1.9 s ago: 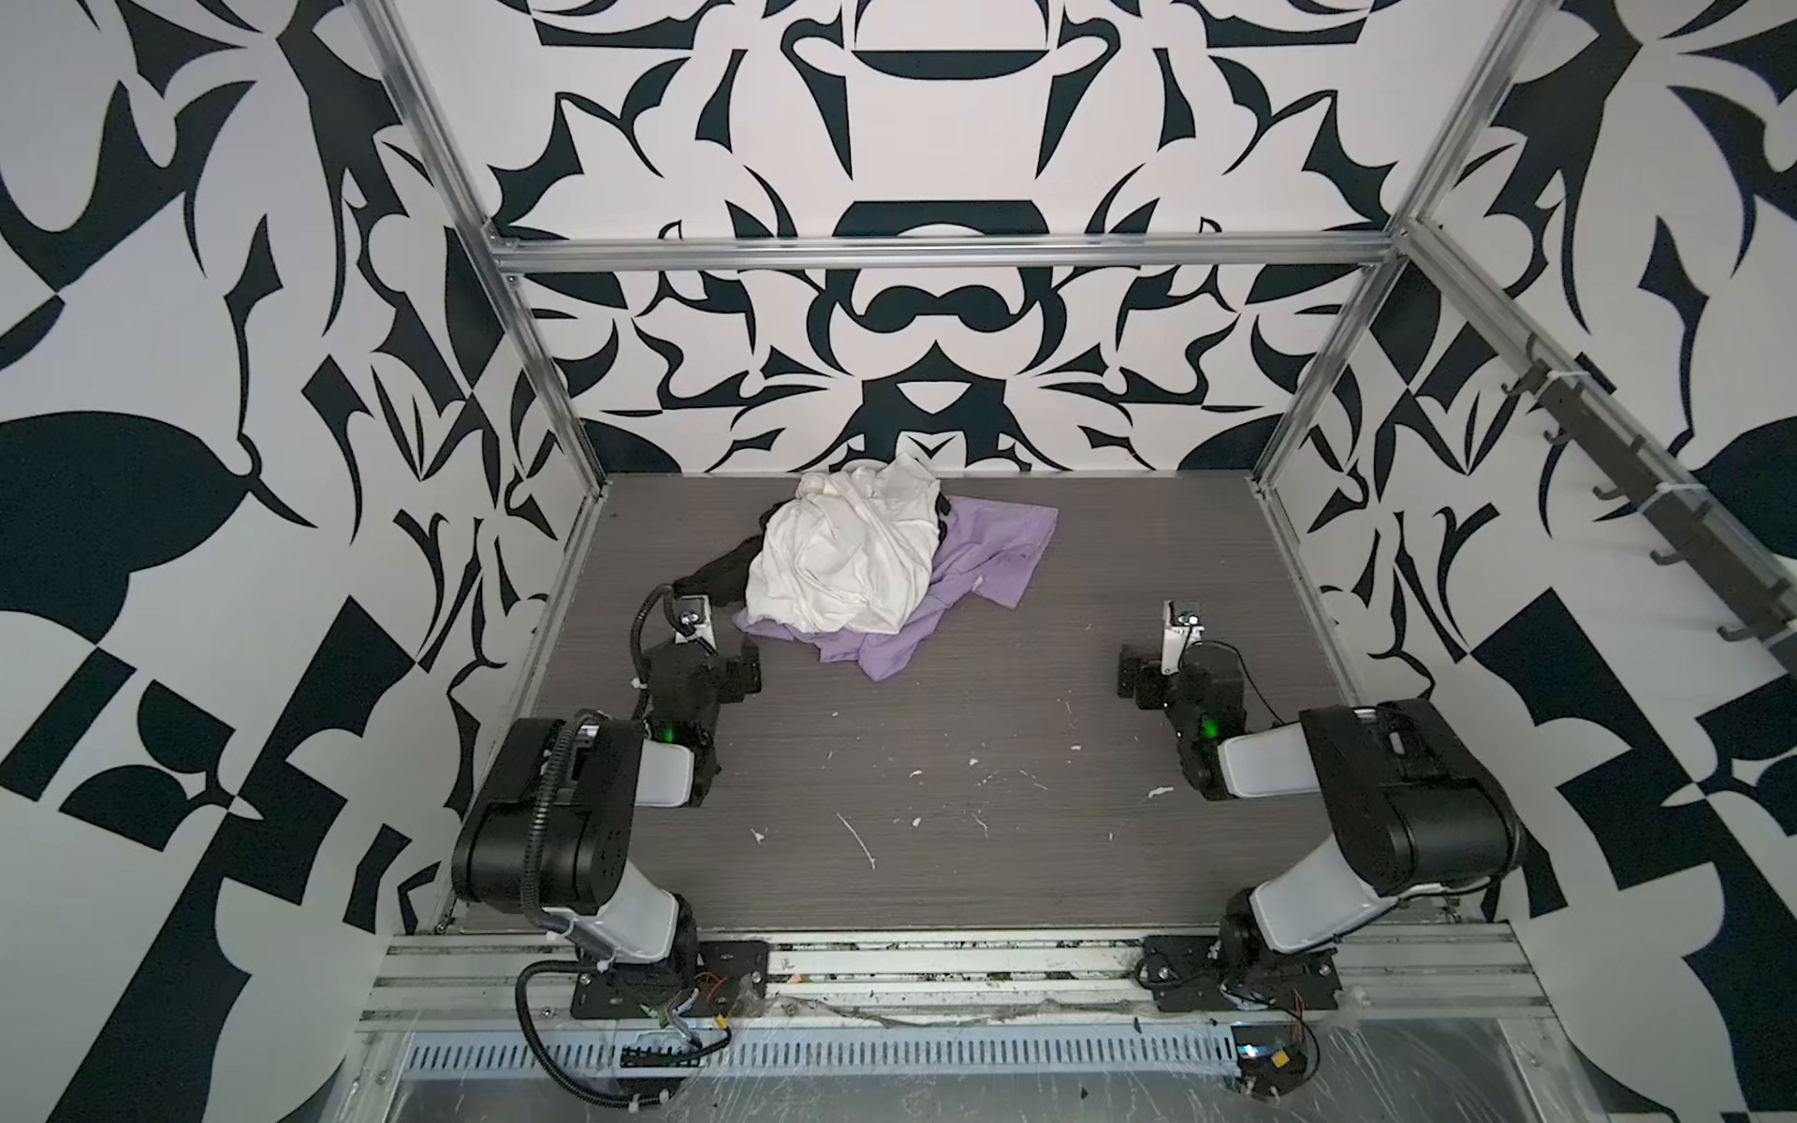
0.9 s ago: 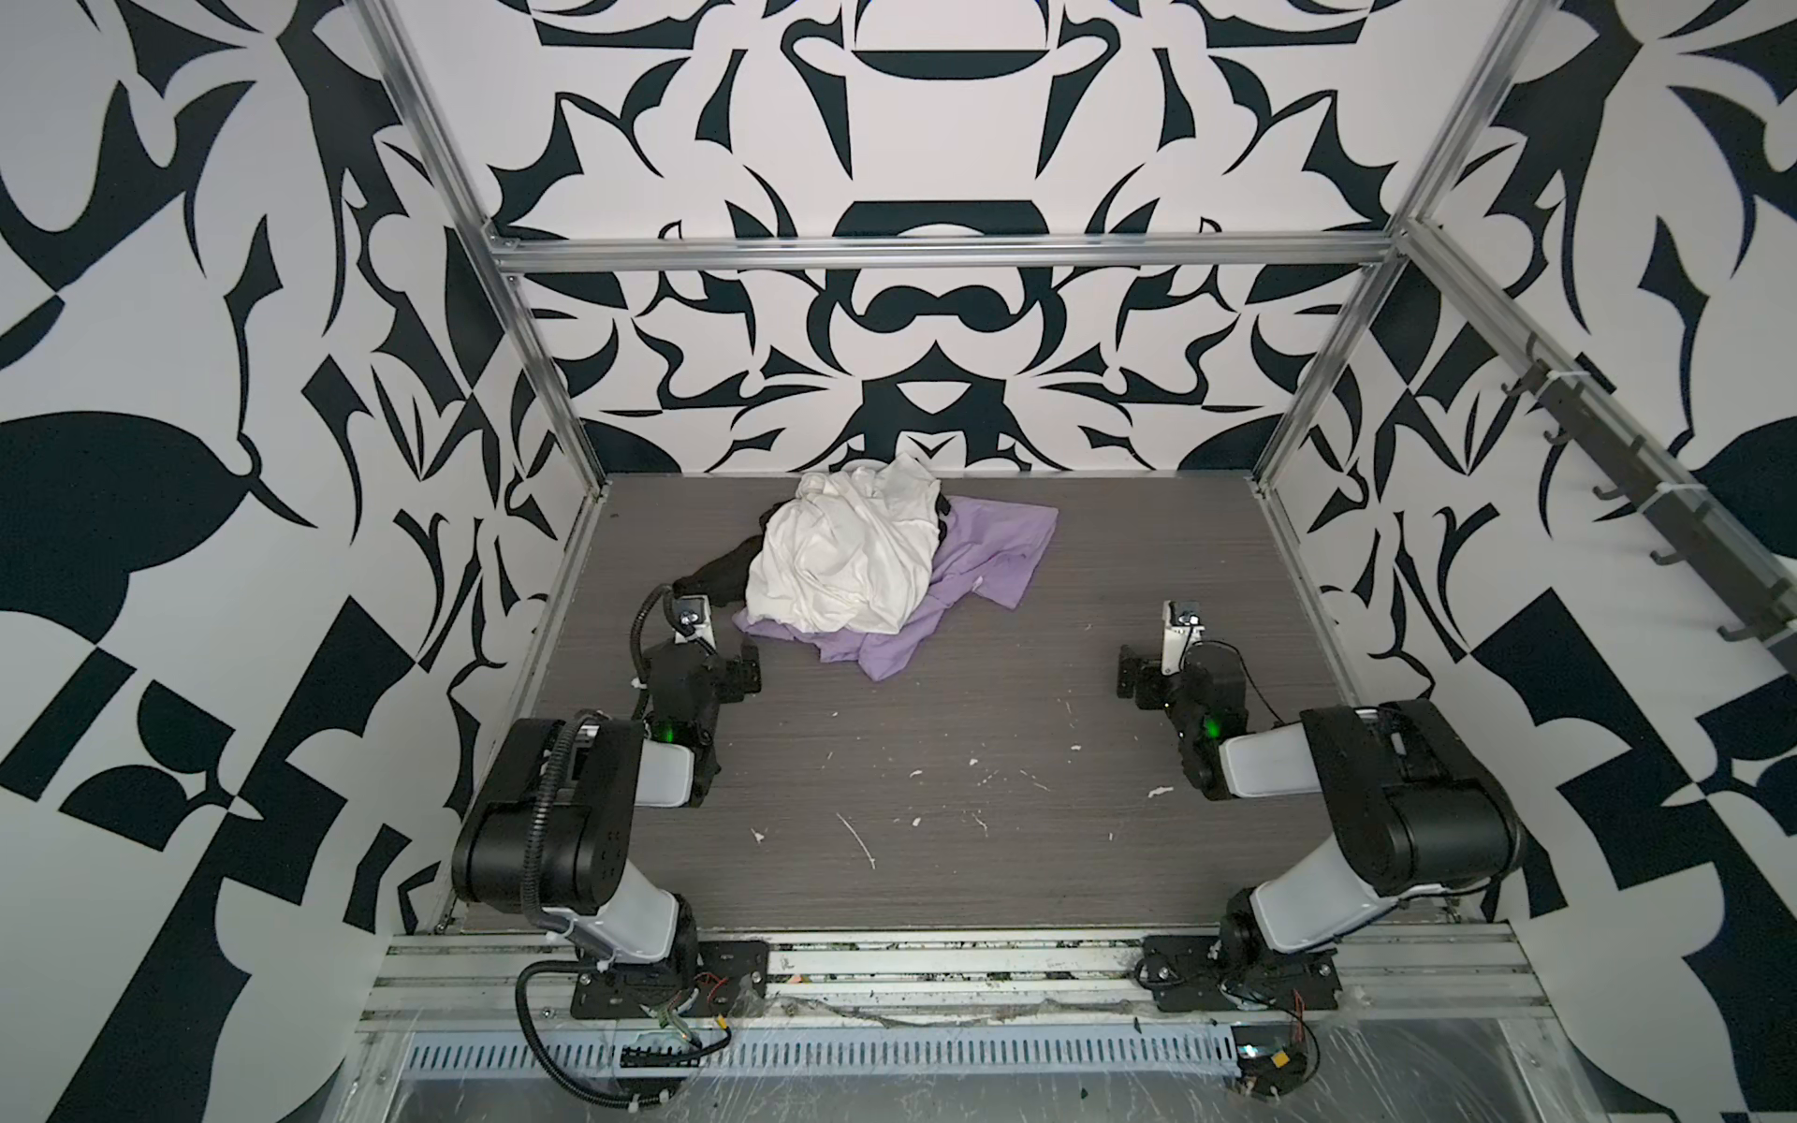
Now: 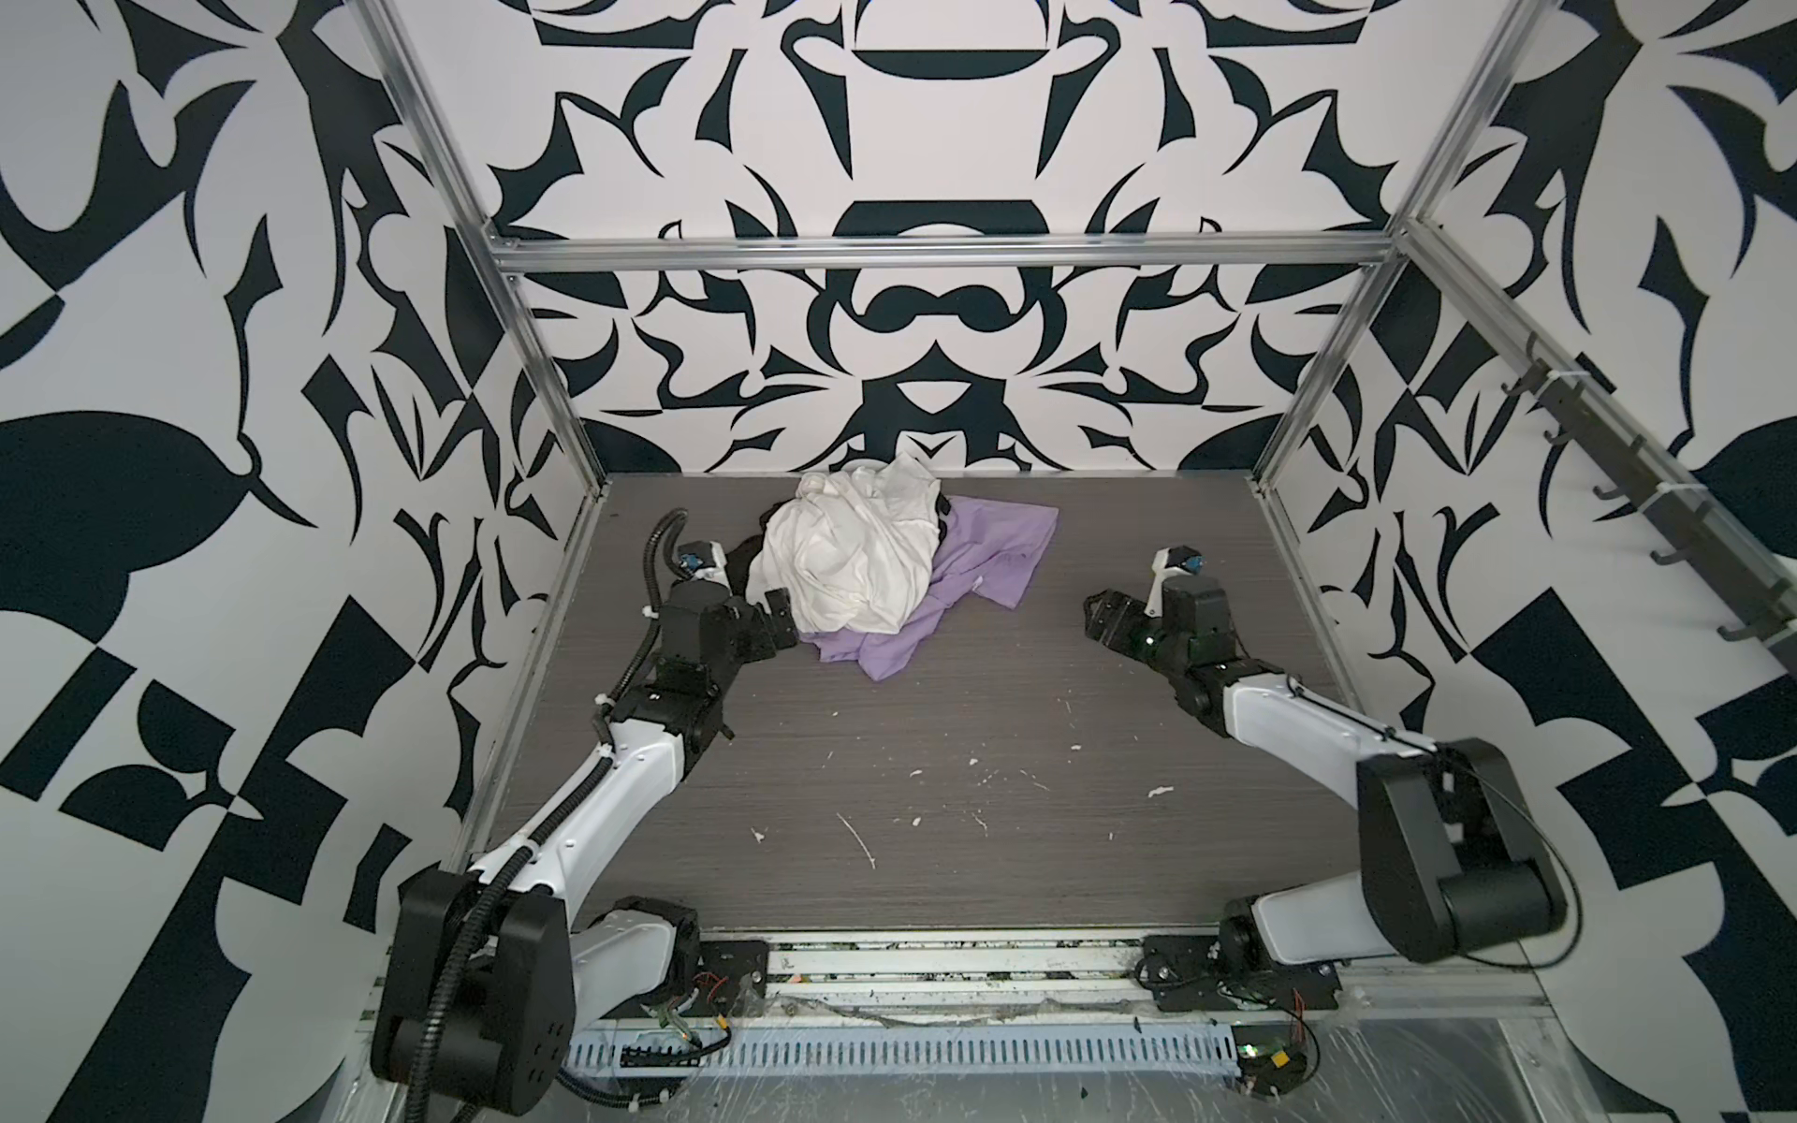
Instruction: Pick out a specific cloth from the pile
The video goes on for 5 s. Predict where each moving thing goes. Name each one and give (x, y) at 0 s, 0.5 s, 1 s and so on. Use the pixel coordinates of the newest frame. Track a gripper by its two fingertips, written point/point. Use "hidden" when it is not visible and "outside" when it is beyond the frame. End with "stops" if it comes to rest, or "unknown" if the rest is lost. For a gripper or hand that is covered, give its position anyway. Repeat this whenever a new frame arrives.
robot's left gripper: (716, 610)/(785, 594) (790, 623)/(849, 613) (820, 647)/(872, 636) (833, 650)/(886, 639) (837, 649)/(890, 638) (845, 627)/(897, 616) (850, 622)/(902, 611) (861, 596)/(911, 587) (873, 588)/(922, 582) (868, 587)/(916, 581) (858, 586)/(905, 578)
robot's right gripper: (1087, 603)/(1134, 624) (1003, 595)/(1031, 615) (942, 608)/(961, 629) (937, 594)/(952, 615) (931, 588)/(943, 606) (931, 595)/(934, 599) (927, 589)/(928, 590) (920, 551)/(921, 553) (916, 534)/(917, 536) (914, 504)/(916, 506) (919, 486)/(921, 488)

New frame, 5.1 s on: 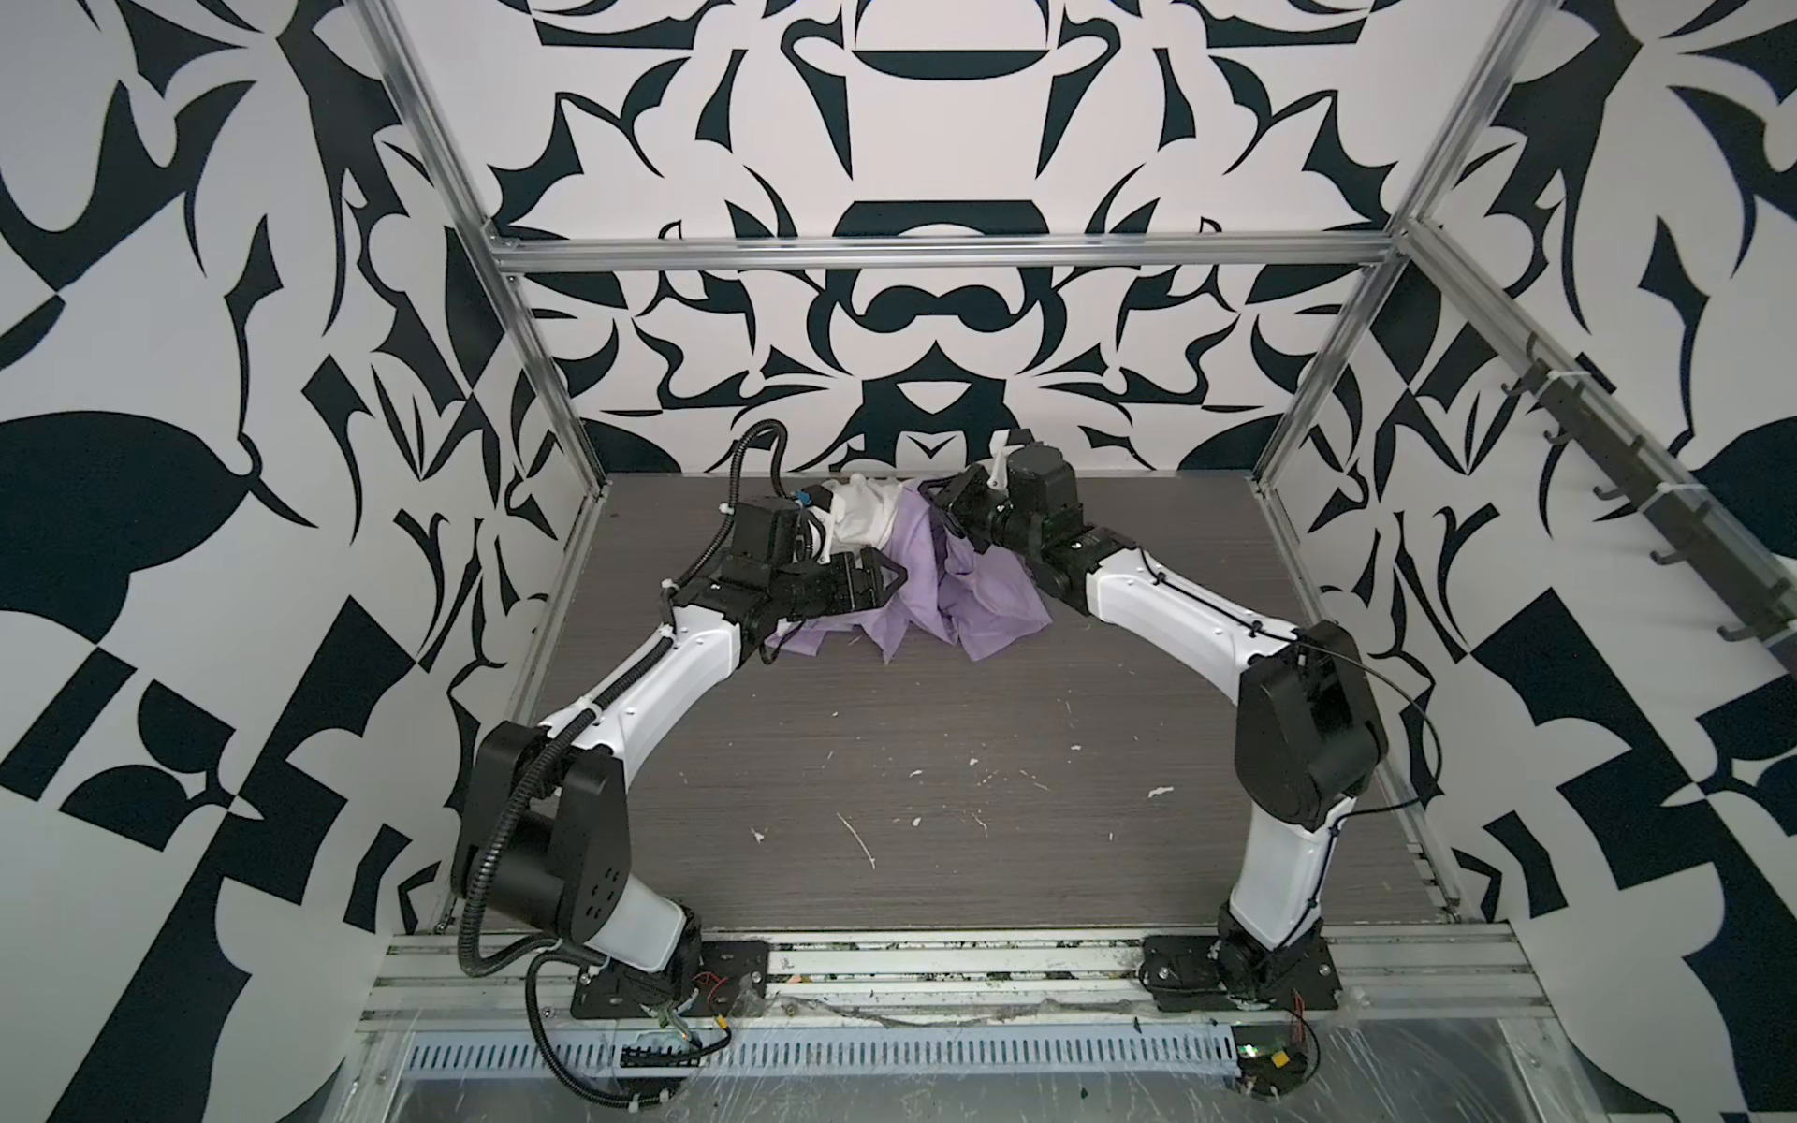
purple cloth: (924, 584) (924, 584) (924, 584) (923, 582) (914, 584) (906, 586) (896, 587) (888, 586) (890, 571) (890, 536) (949, 525)
white cloth: (840, 533) (840, 533) (839, 533) (835, 534) (824, 537) (810, 545) (796, 550) (780, 550) stops
robot's left gripper: (859, 584)/(906, 576) (889, 575)/(926, 570) (902, 563)/(903, 563) (895, 546)/(896, 546) (886, 521)/(887, 521) (878, 496)/(880, 496) (881, 477)/(882, 477) (879, 473)/(880, 473) (877, 440)/(878, 440) (885, 378)/(886, 379) (971, 329)/(973, 330)
robot's right gripper: (921, 486)/(922, 488) (921, 487)/(922, 488) (920, 487)/(921, 489) (917, 480)/(919, 482) (914, 466)/(916, 467) (893, 458)/(895, 459) (877, 433)/(879, 434) (858, 437)/(859, 436) (855, 406)/(857, 404) (857, 342)/(859, 340) (935, 278)/(937, 276)

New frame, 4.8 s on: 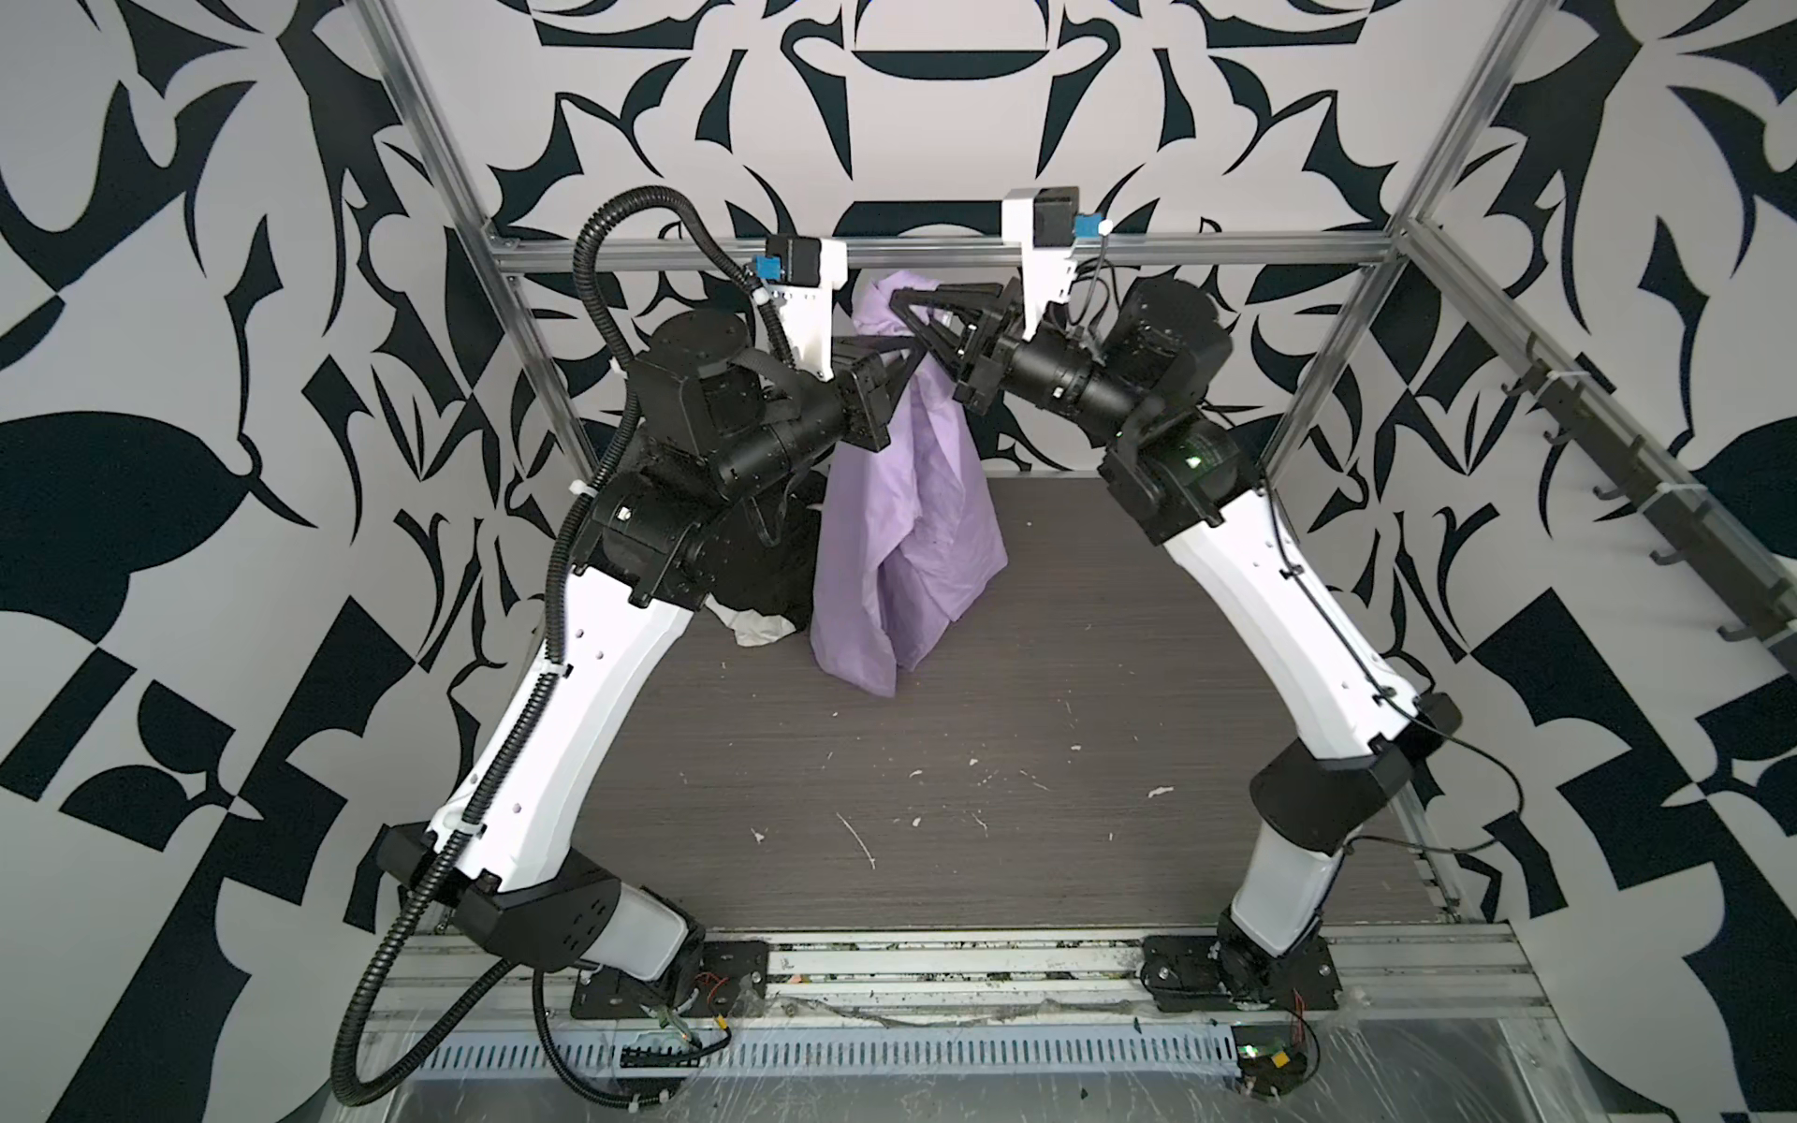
purple cloth: (901, 505) (1021, 556) (1115, 622) (1061, 663) (1017, 673) (998, 673) (997, 693) (1003, 720) (1003, 738) stops
robot's left gripper: (925, 343)/(926, 343) (1075, 342)/(1077, 342) (1230, 449)/(1232, 450) (1177, 522)/(1179, 523) (1099, 485)/(1101, 486) (1052, 506)/(1054, 507) (1053, 575)/(1055, 576) (1036, 659)/(1038, 660) (960, 662)/(962, 662) (980, 697)/(982, 698) (975, 704)/(1012, 716)
robot's right gripper: (888, 299)/(890, 297) (1033, 282)/(1035, 280) (1175, 380)/(1176, 378) (1107, 446)/(1109, 445) (1064, 432)/(1067, 431) (1032, 469)/(1034, 468) (1044, 543)/(1046, 542) (1027, 625)/(1029, 624) (1000, 661)/(1002, 661) (1019, 712)/(1020, 713) (1043, 749)/(1045, 750)

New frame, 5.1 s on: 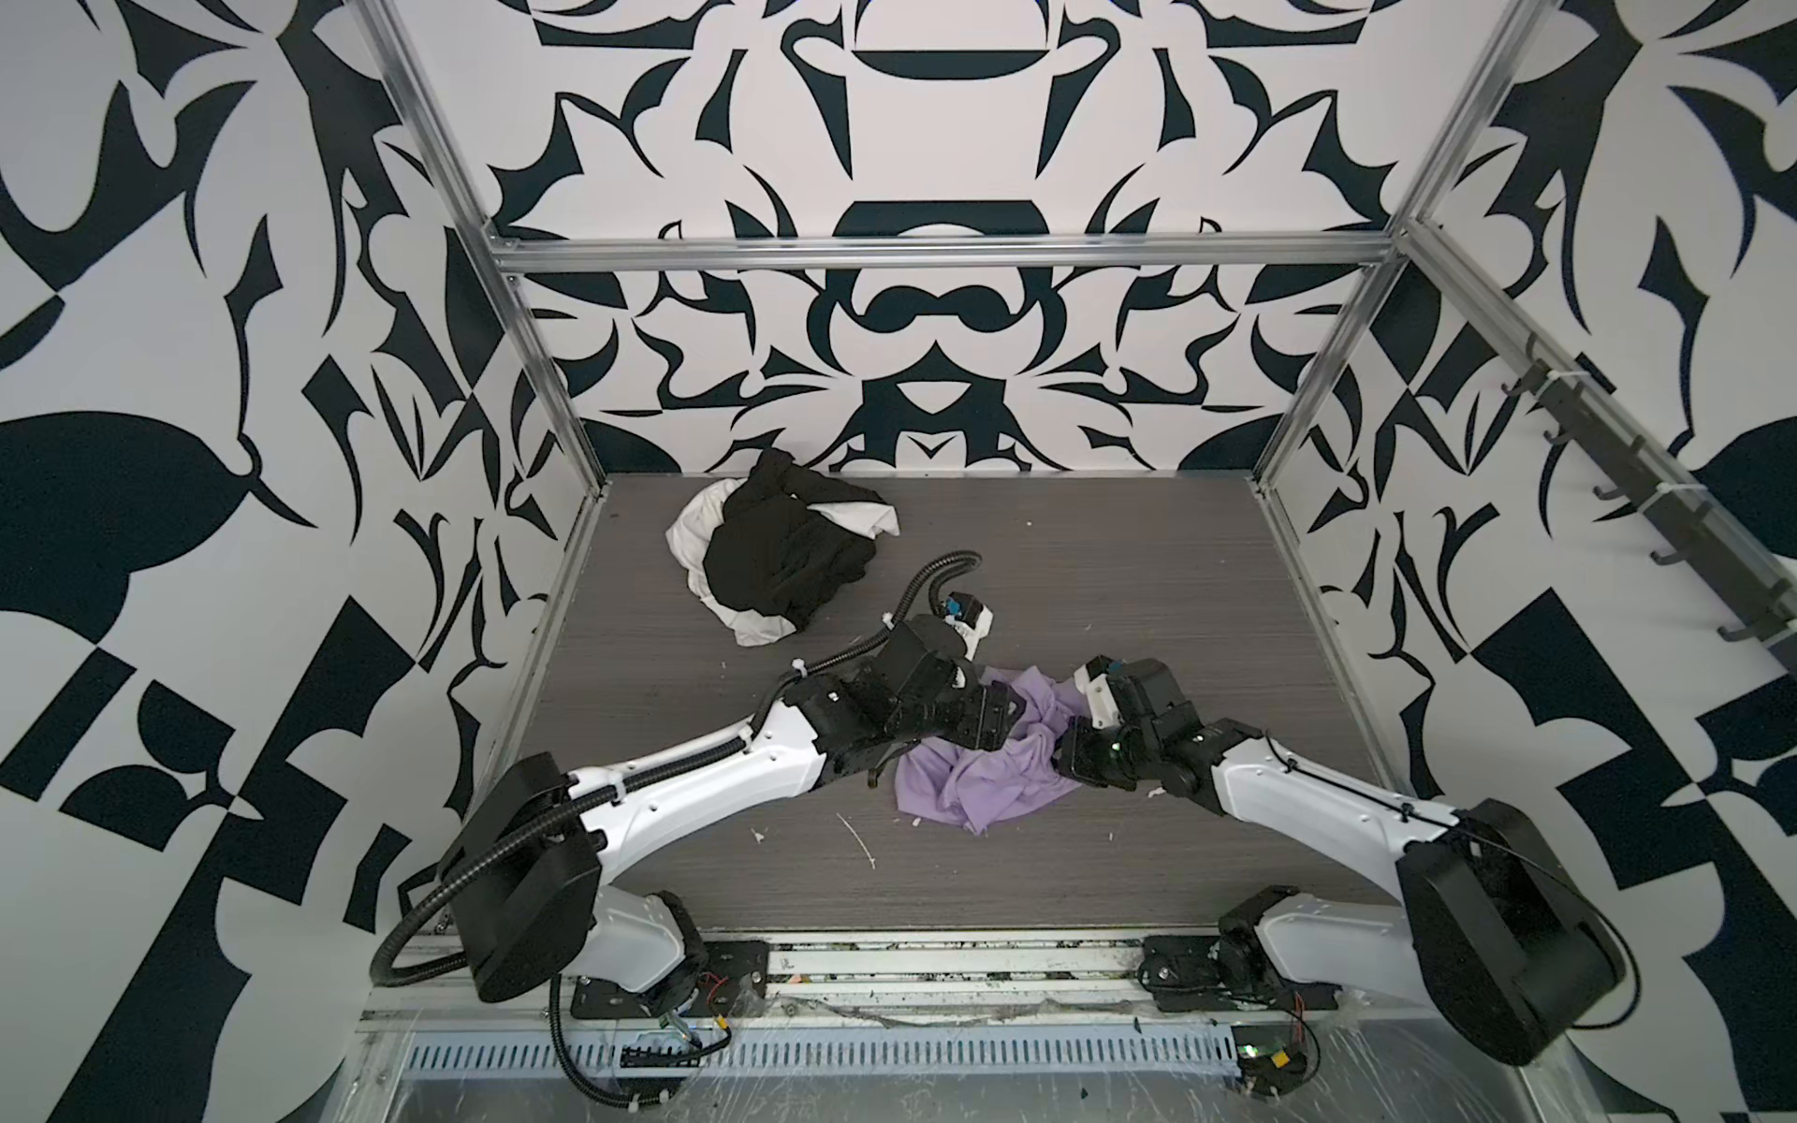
robot's left gripper: (972, 688)/(1023, 705) (1010, 696)/(1058, 716) (958, 739)/(1003, 752) (940, 733)/(988, 744) (898, 720)/(953, 728) (897, 725)/(951, 730) (900, 718)/(953, 722) (880, 702)/(935, 709) (762, 673)/(821, 677) (669, 669)/(716, 660) (691, 643)/(741, 641)
robot's right gripper: (1045, 757)/(1047, 758) (1049, 761)/(1062, 766) (1066, 723)/(1103, 737) (1095, 704)/(1137, 726) (1092, 718)/(1114, 731) (1087, 722)/(1088, 723) (1055, 735)/(1056, 736) (1077, 663)/(1111, 679) (1144, 629)/(1209, 631) (1151, 636)/(1215, 637) (1141, 662)/(1203, 661)

